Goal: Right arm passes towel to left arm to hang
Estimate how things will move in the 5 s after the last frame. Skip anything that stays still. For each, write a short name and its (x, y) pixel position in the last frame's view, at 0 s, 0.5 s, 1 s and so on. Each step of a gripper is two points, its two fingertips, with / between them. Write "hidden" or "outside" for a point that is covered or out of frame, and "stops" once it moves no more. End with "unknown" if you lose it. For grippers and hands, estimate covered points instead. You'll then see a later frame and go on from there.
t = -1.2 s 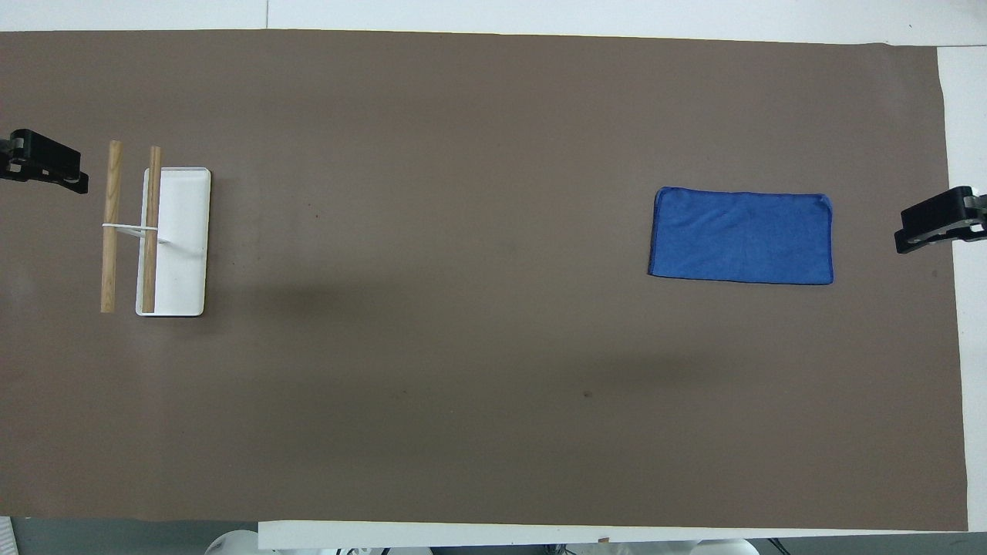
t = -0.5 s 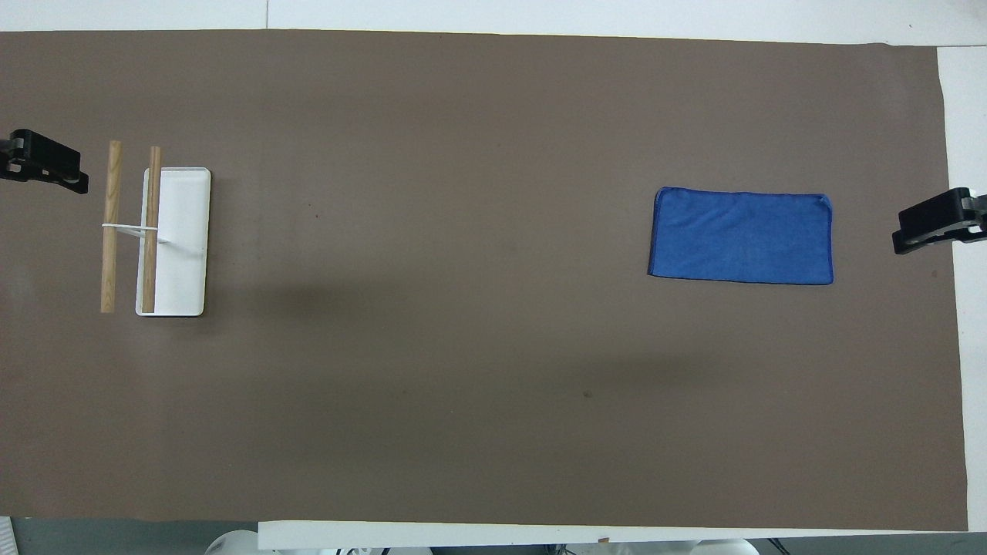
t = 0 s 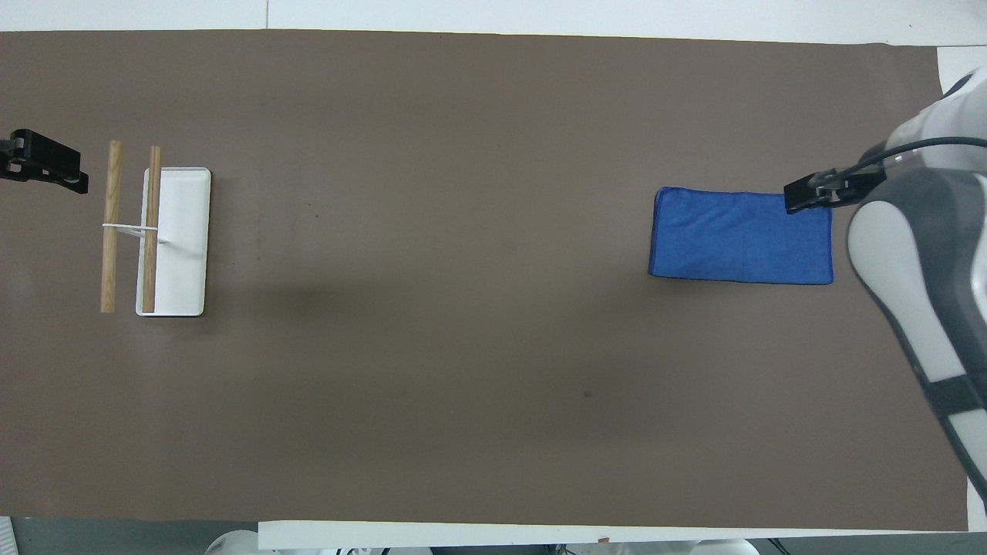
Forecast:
blue towel: (742, 236) (742, 236) (742, 236) (742, 236) (724, 230) (630, 233) (504, 255) (449, 262) stops
robot's left gripper: (77, 184)/outside (77, 184)/outside (77, 184)/outside (77, 184)/outside (85, 173)/(1, 177) (158, 137)/(91, 172) (370, 167)/(331, 225) (408, 219)/(384, 279) (402, 235)/(389, 267) (397, 242)/(385, 269) (393, 252)/(387, 263)
robot's right gripper: (861, 203)/(792, 206) (789, 237)/(738, 239) (770, 240)/(726, 242) (756, 243)/(732, 244) (743, 240)/(738, 240) (662, 209)/(657, 208) (508, 235)/(504, 231) (473, 234)/(470, 229) stops

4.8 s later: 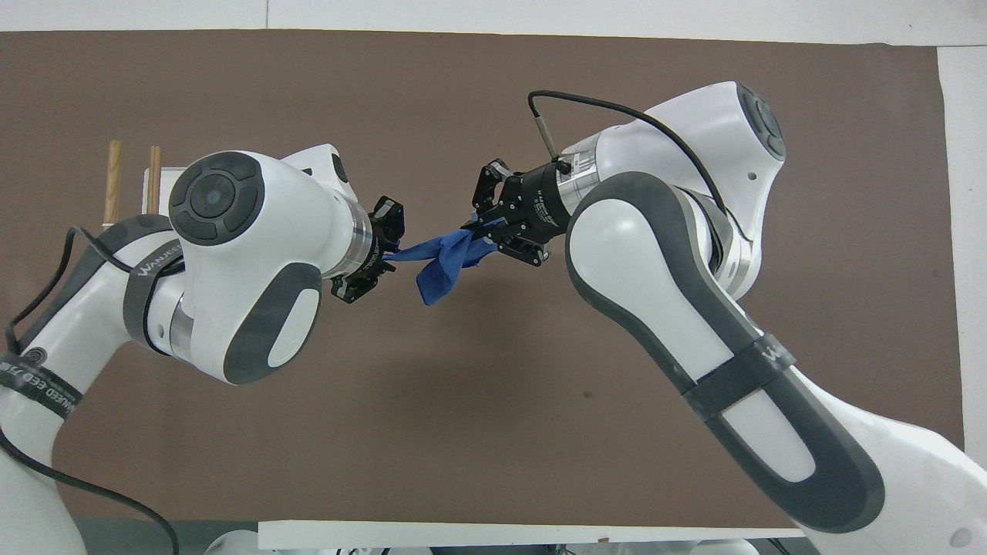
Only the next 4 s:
blue towel: (447, 261) (447, 261) (438, 267) (374, 245) (248, 202) (158, 209) (128, 187) (125, 191) (149, 193)
robot's left gripper: (395, 248)/(386, 267) (390, 257)/(390, 258) (388, 255)/(387, 256) (354, 203)/(354, 204) (190, 175)/(189, 176) (35, 149)/(34, 150) outside outside (25, 186)/outside
robot's right gripper: (473, 234)/(470, 229) (473, 234)/(470, 229) (502, 239)/(482, 213) (645, 203)/(586, 178) (878, 186)/(795, 183) outside/(926, 224) outside/(913, 256) stops

